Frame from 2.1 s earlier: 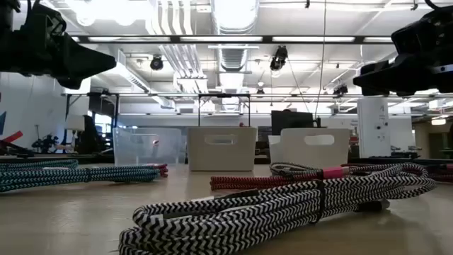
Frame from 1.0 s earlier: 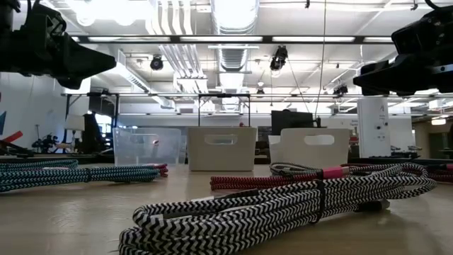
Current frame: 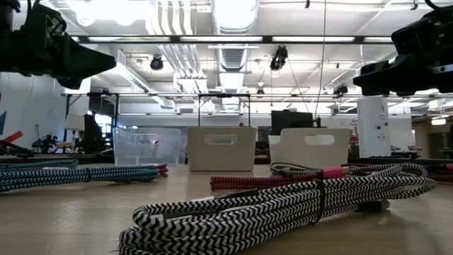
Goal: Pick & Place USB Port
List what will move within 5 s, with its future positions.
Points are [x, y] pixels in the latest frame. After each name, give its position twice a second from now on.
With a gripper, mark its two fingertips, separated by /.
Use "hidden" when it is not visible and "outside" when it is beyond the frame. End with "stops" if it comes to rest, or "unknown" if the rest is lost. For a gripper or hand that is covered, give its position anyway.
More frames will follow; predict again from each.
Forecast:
robot's left gripper: [114, 71]/[113, 69] [114, 71]/[113, 69] [114, 71]/[113, 69] [114, 71]/[113, 69] [114, 71]/[113, 69] [114, 71]/[113, 69] [114, 71]/[113, 69] [114, 71]/[113, 69] [114, 71]/[113, 69] [114, 71]/[113, 69] [114, 46]/[114, 42]
robot's right gripper: [359, 81]/[355, 82] [359, 81]/[355, 82] [359, 81]/[355, 81] [359, 81]/[355, 81] [359, 81]/[355, 82] [359, 81]/[355, 82] [359, 81]/[355, 82] [359, 81]/[355, 82] [359, 81]/[355, 81] [348, 68]/[346, 70] [349, 37]/[346, 39]

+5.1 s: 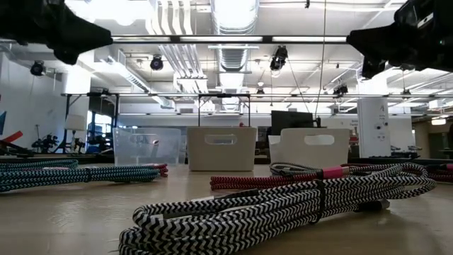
teal braided USB cable: [33, 167] [33, 167] [33, 167] [33, 167] [33, 166] [48, 151] [110, 97] [140, 116] [151, 137] [150, 154] [150, 159]
robot's left gripper: [114, 48]/[113, 43] [96, 71]/[93, 65] [63, 120]/[60, 116] [31, 155]/[27, 155] [20, 179]/[17, 179] [54, 150]/[54, 150] [137, 74]/[138, 73] [167, 93]/[168, 93] [161, 140]/[162, 140] [159, 153]/[162, 153] [159, 155]/[163, 156]
robot's right gripper: [349, 35]/[347, 38] [352, 19]/[350, 22] [334, 39]/[330, 43] [314, 56]/[310, 62] [297, 66]/[295, 71] [282, 70]/[280, 75] [280, 69]/[278, 74] [280, 69]/[278, 74] [281, 74]/[280, 79] stops

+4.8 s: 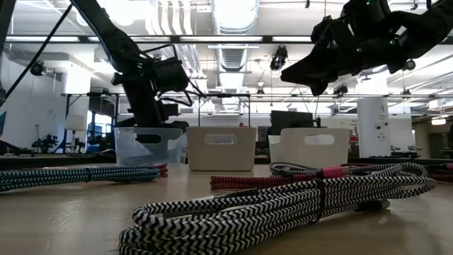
teal braided USB cable: [76, 177] [76, 177] [76, 177] [76, 177] [76, 177] [76, 178] [87, 166] [114, 136] [141, 105] [156, 101] [152, 136]
robot's left gripper: [159, 155]/[162, 156] [163, 148]/[169, 150] [167, 109]/[171, 110] [165, 90]/[168, 88] [145, 84]/[147, 77] [107, 134]/[109, 131] [89, 171]/[89, 171] [86, 181]/[86, 181] [139, 116]/[139, 116] [176, 85]/[177, 85] [164, 128]/[165, 128]
robot's right gripper: [281, 75]/[280, 78] [281, 75]/[280, 79] [281, 75]/[280, 79] [281, 76]/[280, 80] [274, 56]/[273, 59] [266, 28]/[265, 31] [265, 28]/[265, 31] [266, 36]/[266, 38] [267, 43]/[267, 45] stops

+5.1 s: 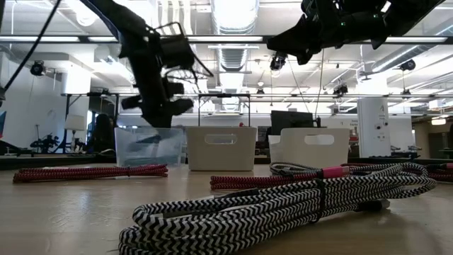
teal braided USB cable: [151, 143] [150, 150] [150, 156] stops
robot's left gripper: [164, 135]/[165, 135] [165, 150]/[167, 150] [164, 150]/[166, 151] [164, 150]/[170, 151] [175, 109]/[180, 108] [156, 71]/[153, 65] [37, 48]/[9, 32] outside outside outside outside

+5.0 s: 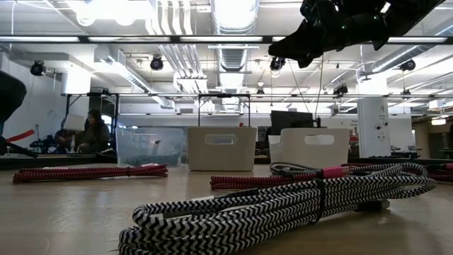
teal braided USB cable: hidden hidden [23, 201] [29, 195] [41, 180] [108, 113] [158, 92] [160, 126] [153, 147] [154, 151] [154, 153]
robot's left gripper: outside outside outside [1, 191]/outside outside [116, 97]/[115, 97] [155, 90]/[156, 90] [158, 129]/[159, 129] [150, 148]/[151, 149] [150, 148]/[152, 149] [150, 147]/[155, 150]

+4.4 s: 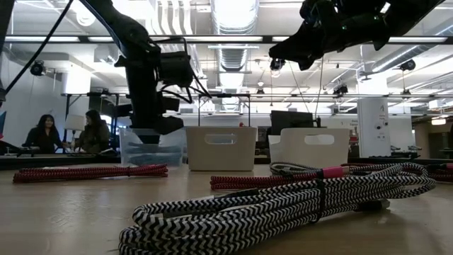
red braided USB cable: [91, 173] [91, 173] [91, 173] [91, 173] [91, 173] [91, 173] [91, 173] [91, 173] [96, 173] [115, 171] [195, 89]
robot's left gripper: [150, 148]/[152, 148] [150, 148]/[153, 150] [158, 130]/[163, 132] [161, 82]/[166, 81] [177, 88]/[178, 86] [171, 104]/[170, 99] [154, 113]/[149, 107] [129, 141]/[122, 137] [117, 176]/[103, 174] [124, 169]/[124, 169] [201, 84]/[201, 84]
robot's right gripper: [270, 52]/[269, 54] [270, 52]/[269, 54] [270, 52]/[269, 54] [269, 56]/[268, 59] [267, 80]/[265, 87] [273, 108]/[271, 115] [260, 129]/[259, 135] [248, 118]/[248, 124] [248, 119]/[248, 124] [247, 112]/[247, 117] [274, 88]/[272, 93]

